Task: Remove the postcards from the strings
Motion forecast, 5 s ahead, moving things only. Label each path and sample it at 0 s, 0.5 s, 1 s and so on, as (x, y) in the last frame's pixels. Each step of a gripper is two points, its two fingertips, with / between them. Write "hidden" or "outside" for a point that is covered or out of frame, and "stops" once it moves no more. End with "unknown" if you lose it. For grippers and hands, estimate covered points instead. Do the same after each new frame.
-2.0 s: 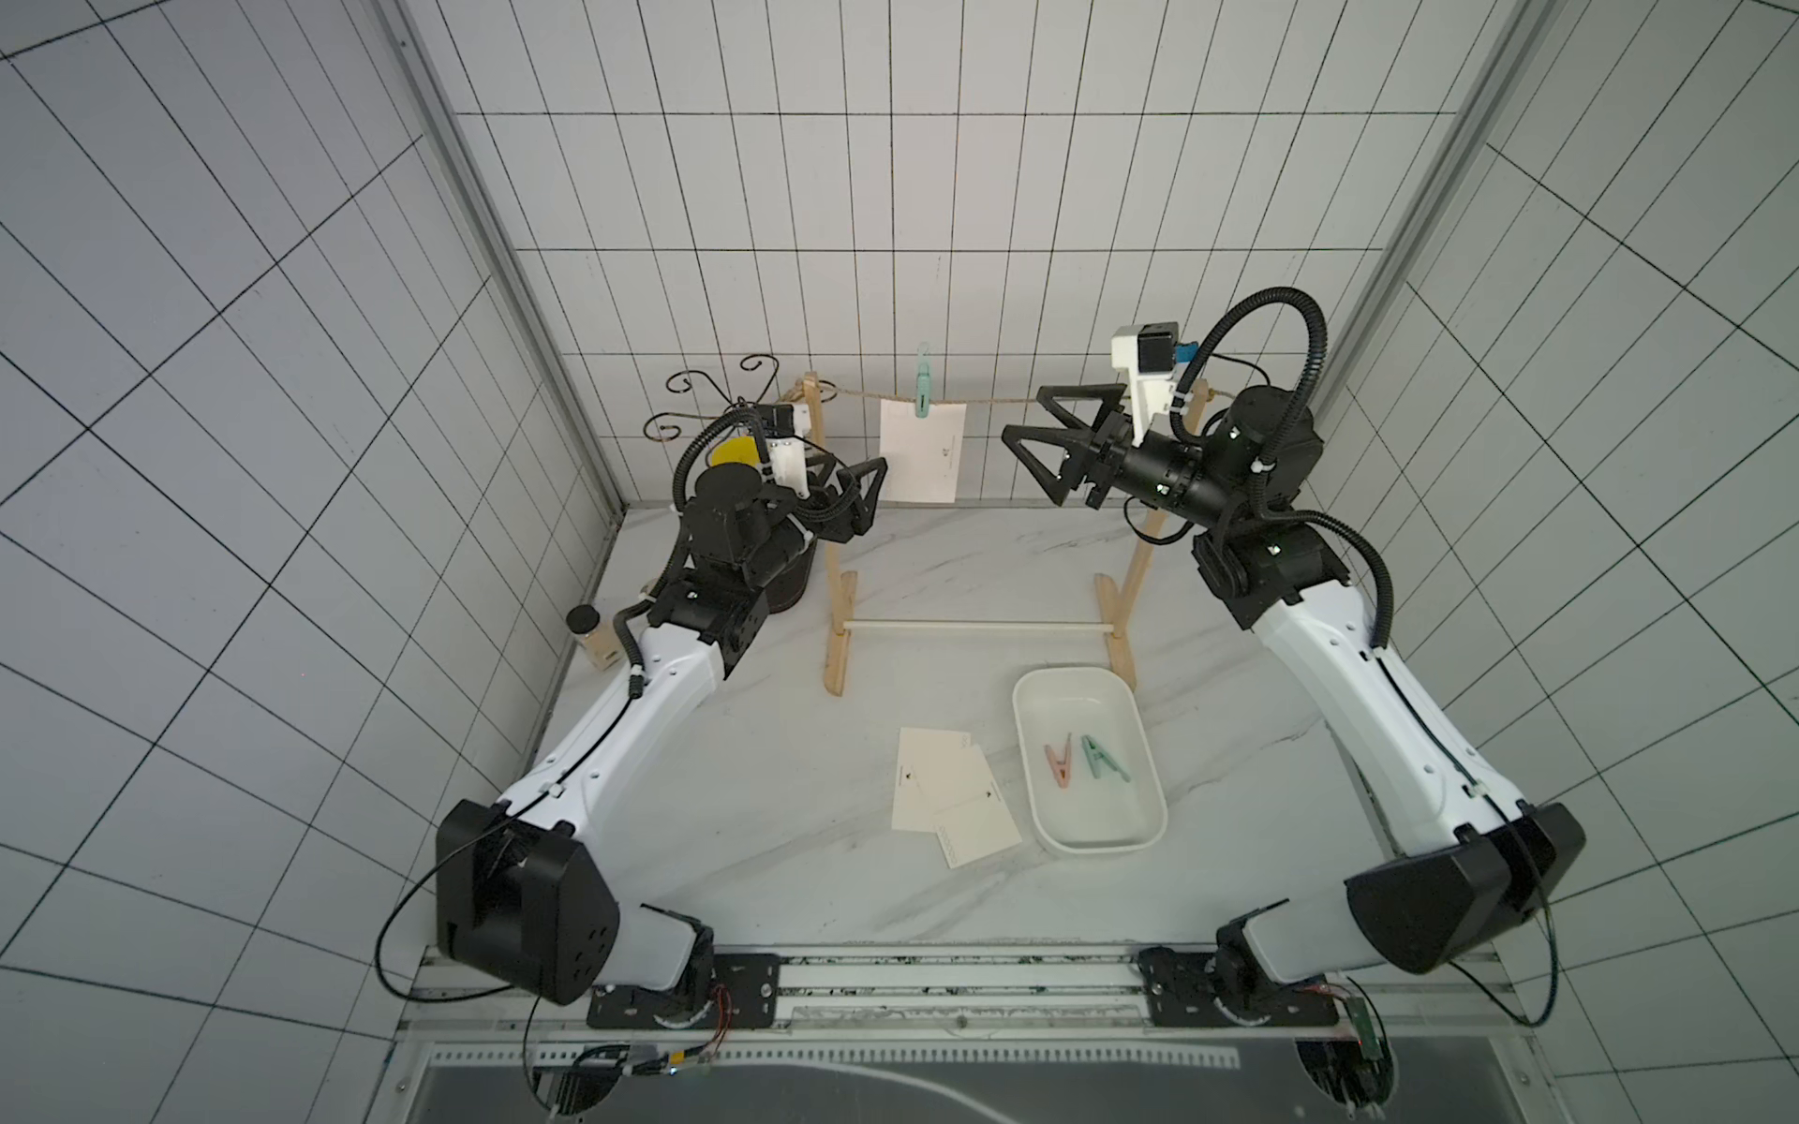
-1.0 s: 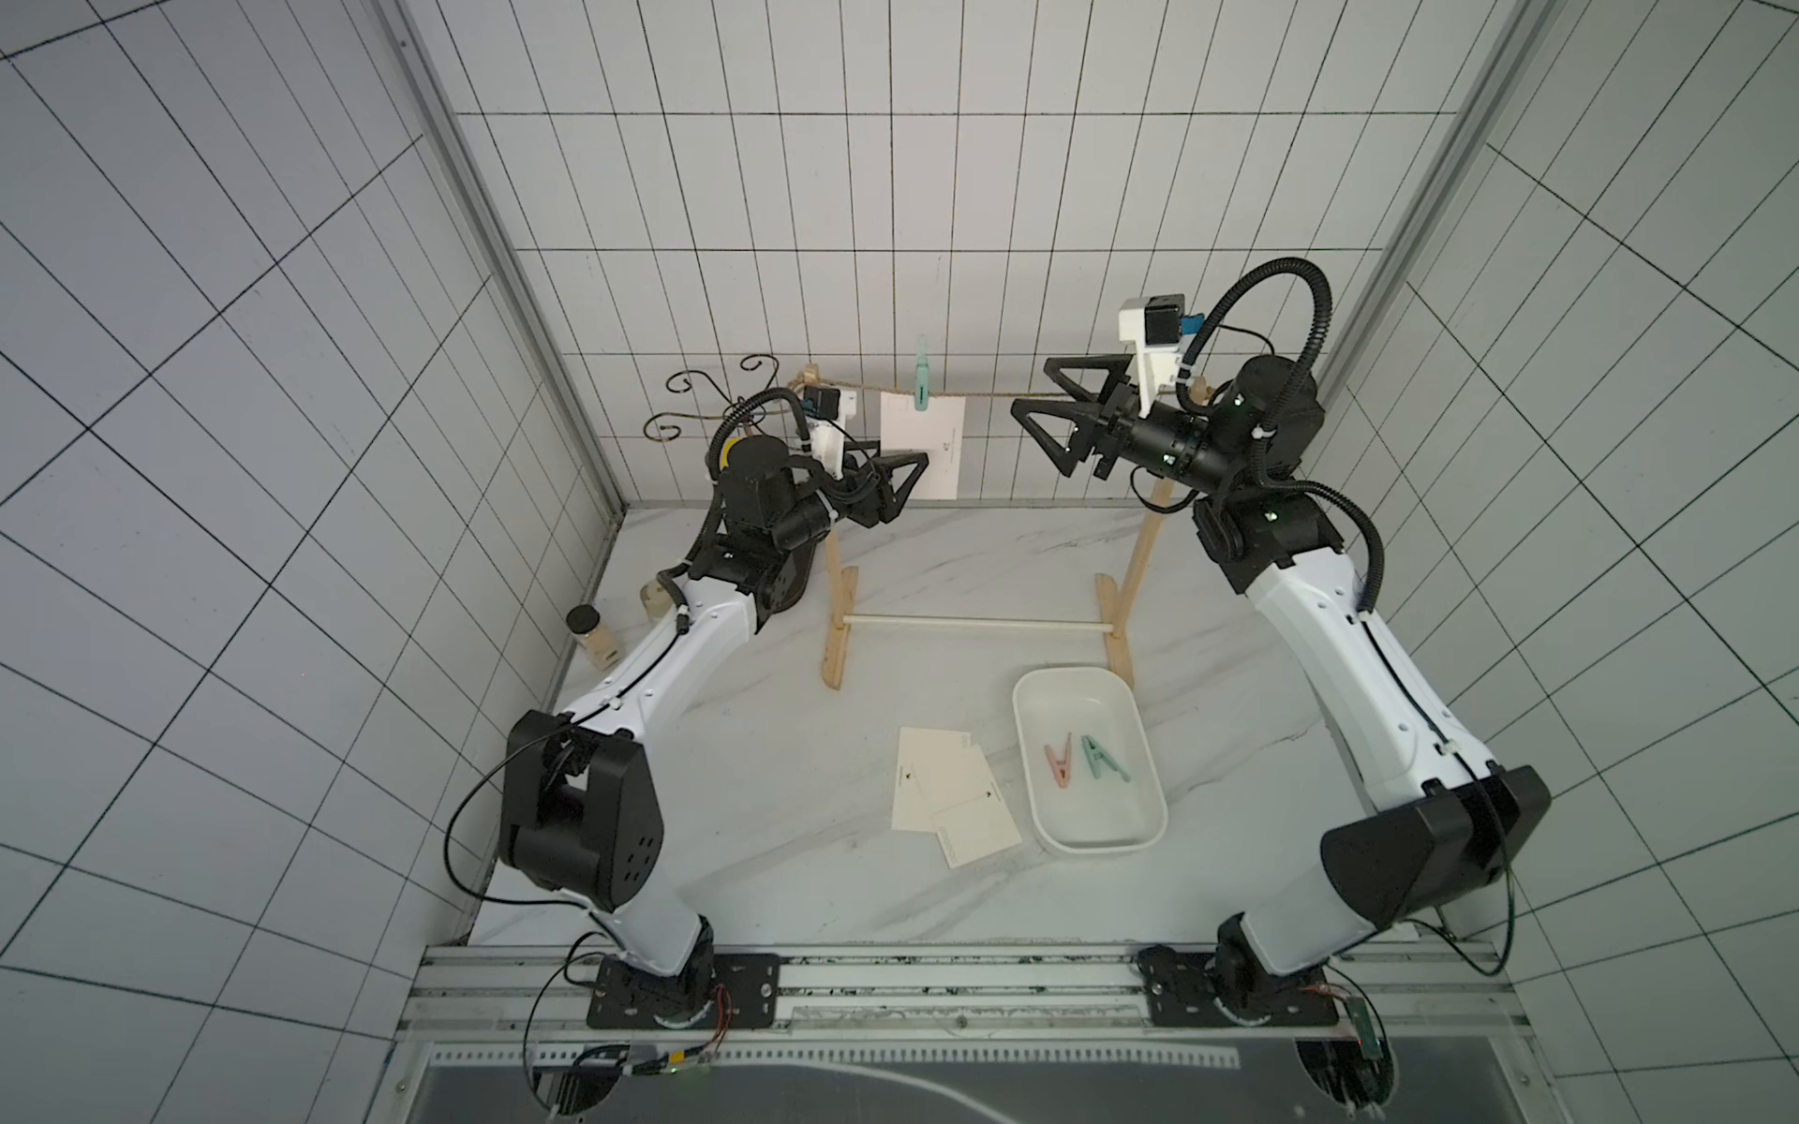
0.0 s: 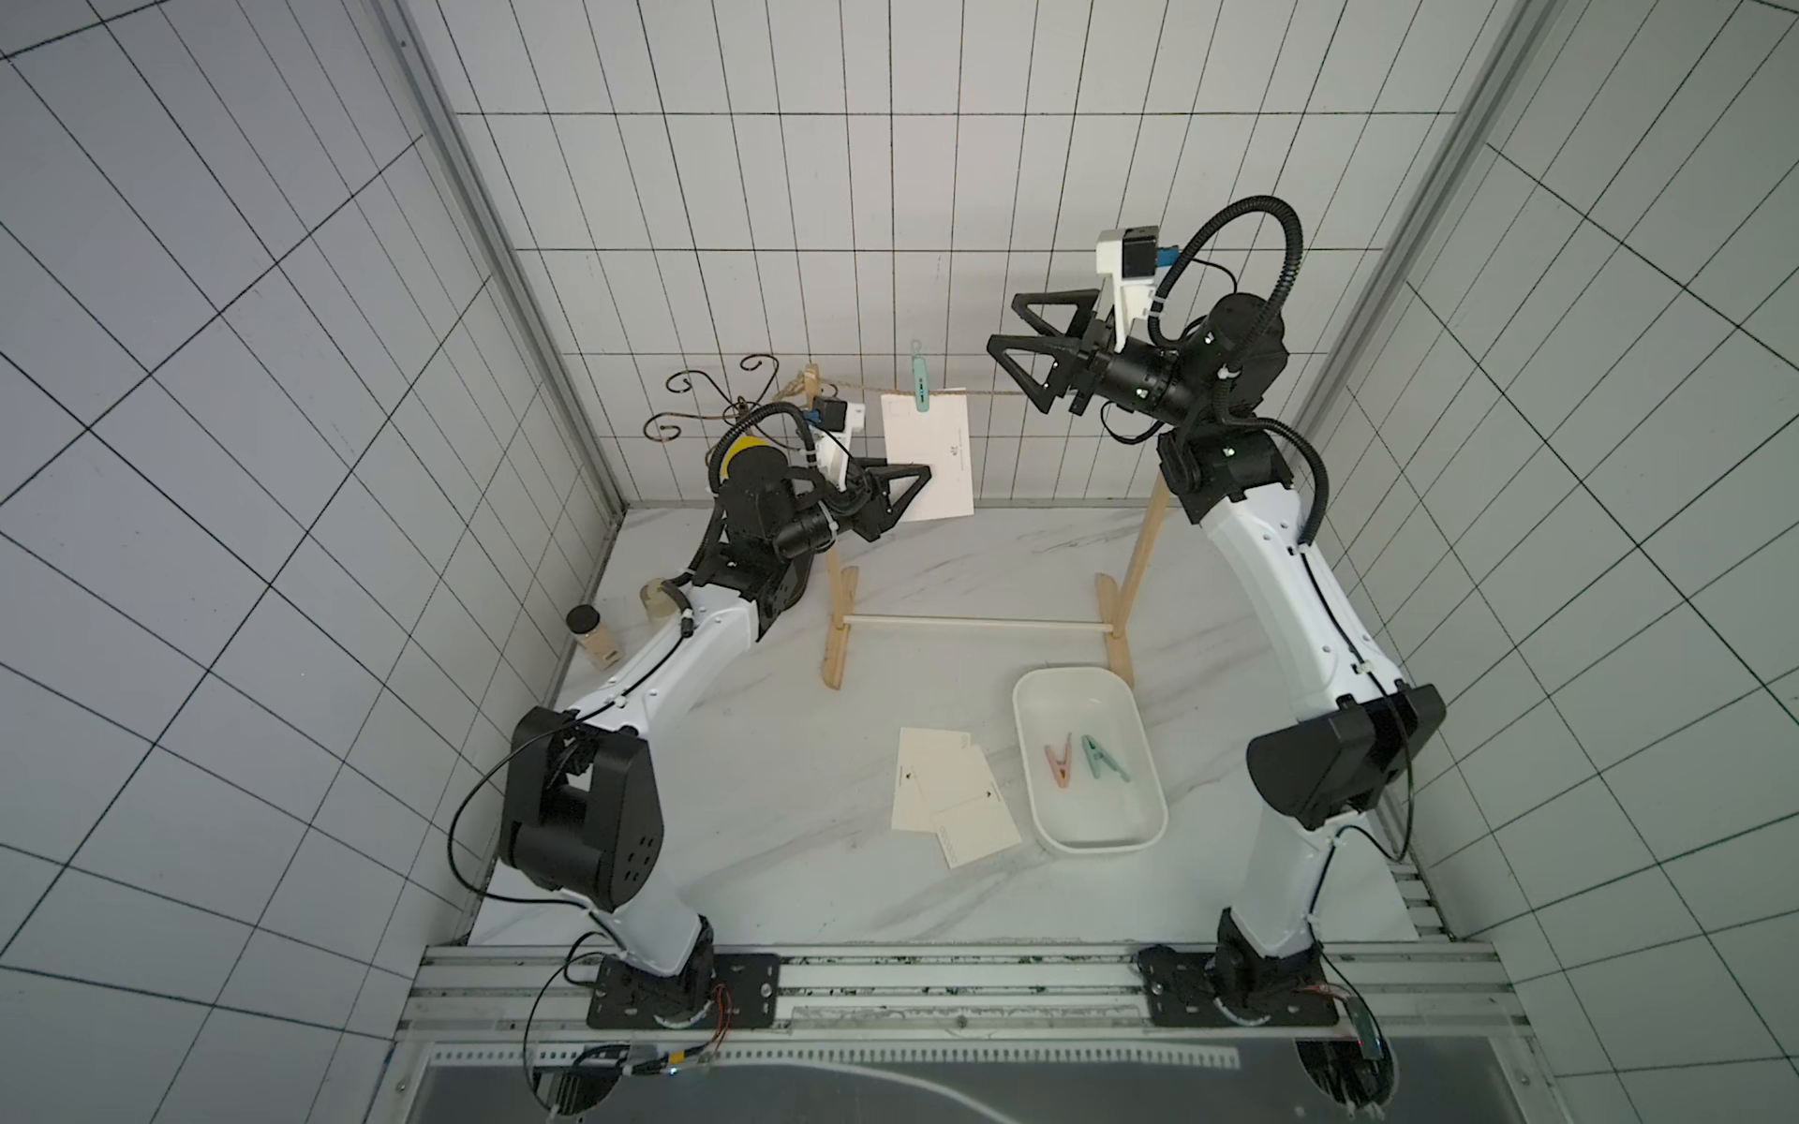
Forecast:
robot's right gripper: (990, 340)/(1014, 302) (957, 335)/(975, 306) (944, 339)/(965, 306) (916, 366)/(941, 329) (898, 393)/(925, 356) (892, 410)/(915, 369) (893, 415)/(909, 380) (893, 419)/(907, 382) stops

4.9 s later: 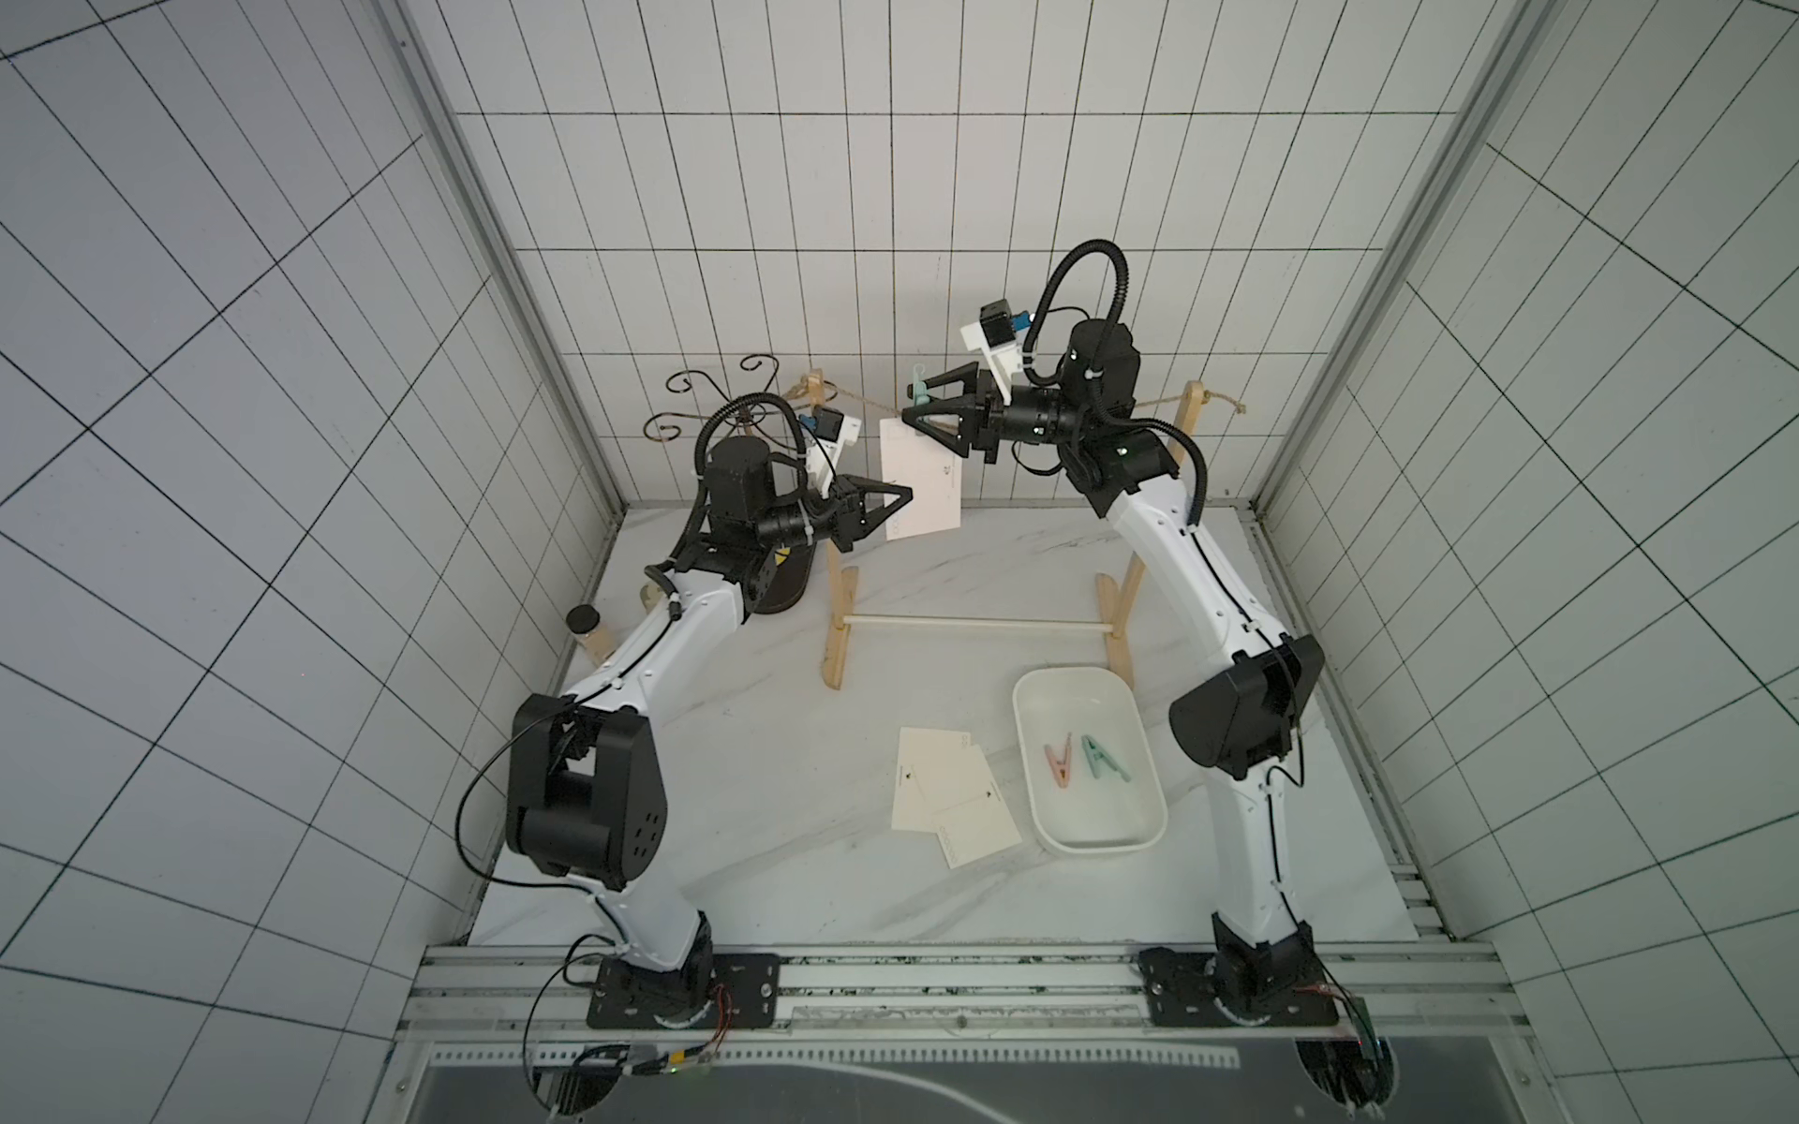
white postcard: (922, 478) (922, 478) (922, 475) (918, 484) (894, 509) (902, 649) (932, 750) (949, 791) stops
green clothespin: (919, 407) (919, 410) (919, 397) (930, 360) (984, 393) (1065, 587) (1082, 712) (1084, 757) (1078, 755) stops
robot's left gripper: (910, 494)/(911, 494) (911, 495)/(911, 495) (911, 494)/(911, 494) (908, 506)/(909, 506) (887, 531)/(888, 531) (894, 669)/(894, 669) (931, 788)/(932, 788) (930, 803)/(940, 803) (890, 762)/(909, 761) (771, 632)/(831, 623) (704, 623)/(772, 609)
robot's right gripper: (903, 415)/(908, 393) (908, 406)/(910, 396) (908, 397)/(911, 386) (918, 355)/(923, 344) (972, 389)/(979, 376) (1049, 579)/(1058, 571) (1073, 718)/(1083, 717) (1075, 748)/(1088, 748) (1072, 746)/(1107, 749) (1099, 666)/(1168, 672) (1175, 622)/(1251, 640)

